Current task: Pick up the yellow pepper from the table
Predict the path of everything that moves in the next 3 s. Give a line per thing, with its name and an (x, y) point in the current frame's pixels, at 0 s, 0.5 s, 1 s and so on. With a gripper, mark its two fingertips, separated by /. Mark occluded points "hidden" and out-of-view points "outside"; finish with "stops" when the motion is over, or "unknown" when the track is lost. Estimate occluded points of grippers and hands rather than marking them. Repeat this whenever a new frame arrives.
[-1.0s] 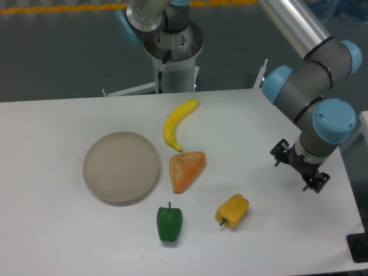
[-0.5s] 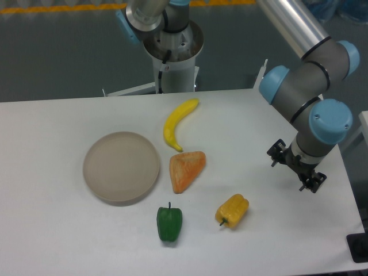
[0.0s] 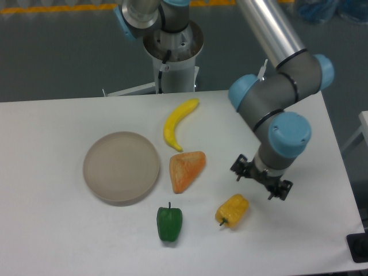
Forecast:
yellow bell pepper: (232, 210) (232, 210) (232, 211) (232, 210) (238, 204) (265, 185) (286, 171)
gripper: (270, 194)/(241, 177) (251, 217)/(220, 204) (242, 215)/(213, 201) (242, 220)/(214, 206) (235, 211)/(229, 207) (269, 182)/(263, 178) (285, 179)/(281, 175)

